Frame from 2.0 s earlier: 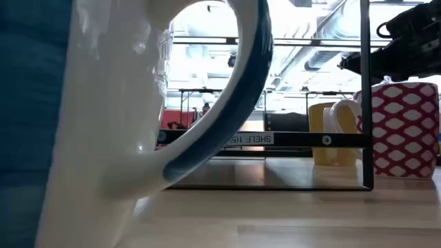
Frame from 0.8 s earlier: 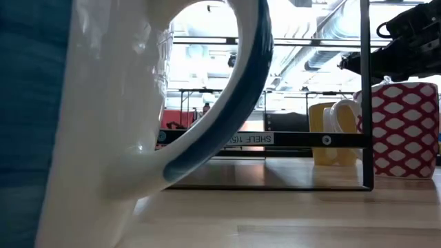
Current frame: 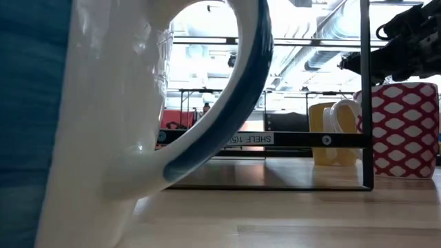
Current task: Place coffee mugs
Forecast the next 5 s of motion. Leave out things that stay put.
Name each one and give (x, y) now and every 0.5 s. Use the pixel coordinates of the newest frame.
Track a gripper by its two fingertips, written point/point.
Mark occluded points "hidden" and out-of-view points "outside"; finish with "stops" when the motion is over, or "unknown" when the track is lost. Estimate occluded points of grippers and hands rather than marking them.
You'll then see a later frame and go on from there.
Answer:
robot's left gripper: (118, 36)/(115, 34) (118, 37)/(117, 35) (118, 18)/(116, 16) (117, 7)/(115, 3) (120, 14)/(117, 11) (120, 18)/(118, 14) stops
robot's right gripper: (346, 63)/(344, 65) (346, 62)/(344, 64) (345, 58)/(343, 61) (347, 22)/(346, 24) (335, 18)/(335, 20) (324, 59)/(322, 61) (341, 89)/(337, 91) (343, 114)/(339, 114) (335, 122)/(332, 122) (336, 124)/(333, 123) (331, 123)/(331, 123)

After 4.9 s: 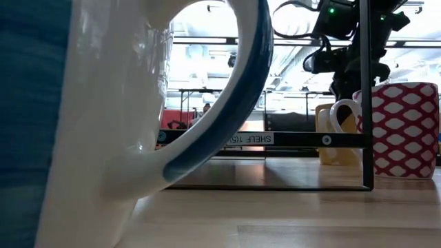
yellow mug with white handle: (340, 134) (311, 113) (274, 84) (245, 88) (218, 101) (214, 103) (212, 105) (212, 107) (210, 109) (206, 110) (205, 111)
robot's left gripper: (120, 20)/(118, 16) (120, 24)/(118, 21) (120, 27)/(118, 24) (120, 31)/(118, 27) stops
robot's right gripper: (334, 125)/(334, 125) (310, 102)/(310, 102) (273, 68)/(273, 68) (233, 73)/(233, 73) (215, 91)/(215, 91) (207, 93)/(207, 93) (208, 94)/(208, 94) (208, 94)/(208, 94) (206, 93)/(206, 95) (197, 90)/(199, 92) (198, 91)/(200, 93)

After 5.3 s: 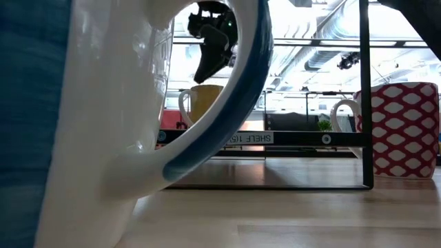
robot's left gripper: (119, 34)/(116, 30) (119, 32)/(116, 28) (117, 12)/(114, 7) (112, 27)/(109, 23) (116, 22)/(113, 18) (108, 26)/(107, 23) (106, 40)/(107, 39) (102, 67)/(104, 67) (115, 96)/(117, 95) (115, 98)/(117, 97) (110, 98)/(113, 98)
robot's right gripper: (197, 80)/(199, 81) (248, 41)/(247, 45) (320, 20)/(317, 26) (350, 76)/(345, 81) (319, 45)/(315, 50) (308, 58)/(306, 62) (308, 60)/(305, 65) stops

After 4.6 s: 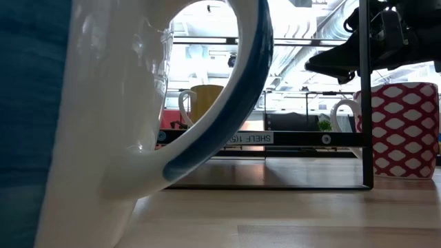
grey and white patterned mug: hidden hidden hidden hidden hidden hidden hidden (156, 60) (167, 81) (185, 89) (189, 93)
robot's left gripper: (113, 98)/(115, 97) (110, 99)/(112, 99) (107, 110)/(109, 110) (105, 119)/(107, 119) (106, 120)/(106, 120) (120, 92)/(120, 92) (140, 57)/(140, 56) (154, 37)/(154, 36) (169, 56)/(169, 56) (188, 58)/(188, 58) (194, 70)/(194, 70)

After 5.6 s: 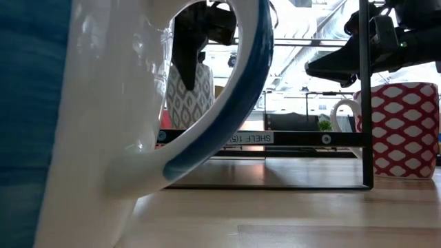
robot's left gripper: (190, 73)/(190, 72) (198, 67)/(198, 61) (172, 41)/(170, 35) (116, 16)/(110, 9) (88, 21)/(84, 13) (106, 43)/(103, 33) (119, 50)/(115, 41) (122, 57)/(118, 51) stops
robot's right gripper: (308, 66)/(306, 71) (308, 66)/(306, 71) (308, 67)/(306, 71) (309, 73)/(307, 77) (309, 72)/(307, 76) (308, 73)/(307, 77) (306, 53)/(304, 58) (301, 56)/(300, 60) (344, 44)/(340, 50) (374, 80)/(368, 85) (372, 101)/(367, 103)

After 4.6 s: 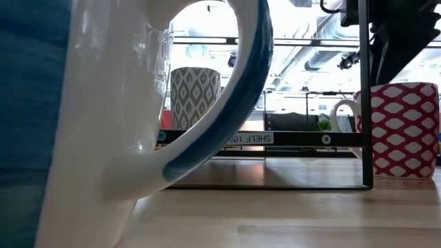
red and white patterned mug: (393, 130) (393, 130) (388, 130) (356, 122) (314, 86) (273, 79) (256, 103) (253, 110) (250, 113) (248, 115) (247, 116)
robot's right gripper: (376, 86)/(370, 89) (372, 107)/(367, 108) (364, 125)/(361, 125) (350, 116)/(350, 116) (311, 79)/(311, 79) (282, 82)/(282, 82) (262, 102)/(262, 102) (260, 104)/(260, 104) (257, 109)/(257, 109) stops

